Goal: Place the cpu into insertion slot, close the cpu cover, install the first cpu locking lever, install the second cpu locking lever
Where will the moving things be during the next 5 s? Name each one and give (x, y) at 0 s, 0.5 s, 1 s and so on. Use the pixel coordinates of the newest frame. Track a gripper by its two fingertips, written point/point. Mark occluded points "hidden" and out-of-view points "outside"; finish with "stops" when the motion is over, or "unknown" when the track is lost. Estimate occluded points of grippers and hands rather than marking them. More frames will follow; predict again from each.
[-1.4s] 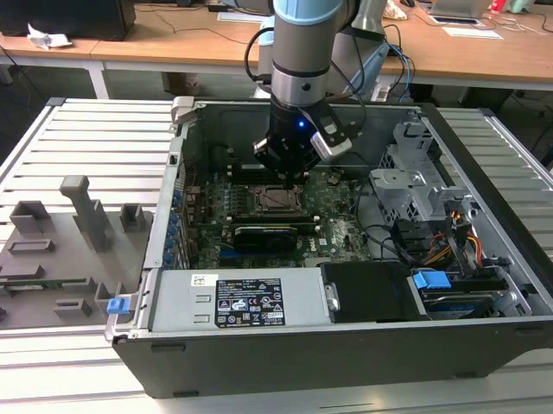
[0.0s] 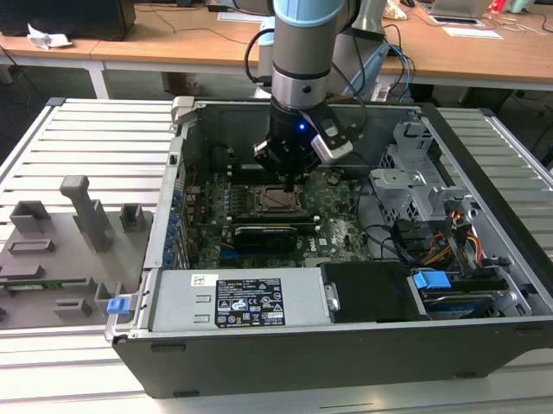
gripper: (289, 191)/(288, 191) (289, 192)/(289, 192) (289, 193)/(289, 193) (289, 195)/(289, 195) (289, 196)/(289, 196) (290, 193)/(290, 193) (290, 198)/(290, 198) (290, 201)/(289, 201) (287, 207)/(287, 207) (272, 208)/(272, 208) (265, 210)/(265, 210)

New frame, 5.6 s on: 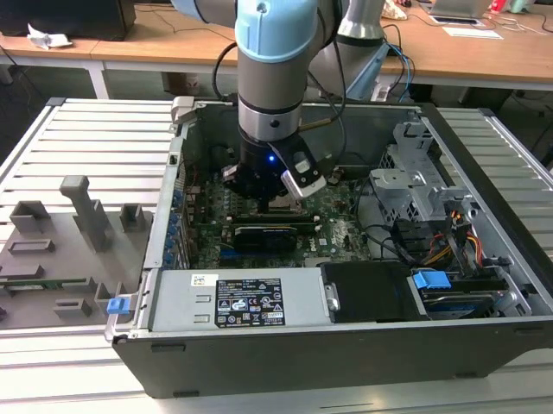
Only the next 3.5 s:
gripper: (264, 212)/(264, 212) (259, 212)/(258, 212) (254, 215)/(253, 215) stops

